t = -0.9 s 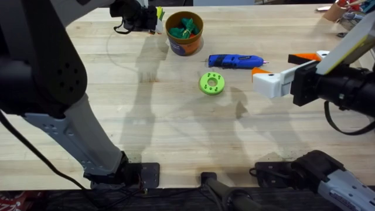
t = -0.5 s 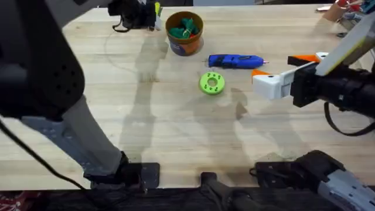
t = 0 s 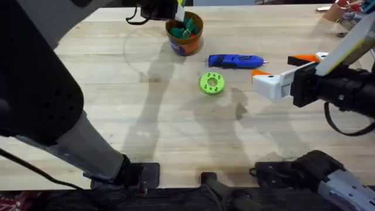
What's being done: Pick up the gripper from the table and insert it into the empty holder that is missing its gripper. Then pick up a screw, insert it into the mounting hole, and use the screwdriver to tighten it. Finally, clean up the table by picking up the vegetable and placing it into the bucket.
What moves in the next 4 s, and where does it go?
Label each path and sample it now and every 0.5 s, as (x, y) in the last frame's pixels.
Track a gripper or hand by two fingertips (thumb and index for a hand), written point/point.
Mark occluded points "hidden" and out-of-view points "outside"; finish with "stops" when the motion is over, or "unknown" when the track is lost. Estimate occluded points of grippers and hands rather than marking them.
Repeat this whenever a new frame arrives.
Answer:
toy corn with green husk: (179, 6) hidden hidden (176, 22) stops
left gripper: (172, 21)/(179, 19) (174, 26)/(182, 25) (168, 27)/(190, 27) (148, 16)/(182, 15) (123, 19)/(162, 16) (117, 20)/(158, 17) (117, 22)/(158, 19) (116, 35)/(154, 31) (114, 46)/(151, 41)
human hand: outside outside outside outside outside outside outside (257, 109)/(265, 94) (253, 72)/(268, 59)

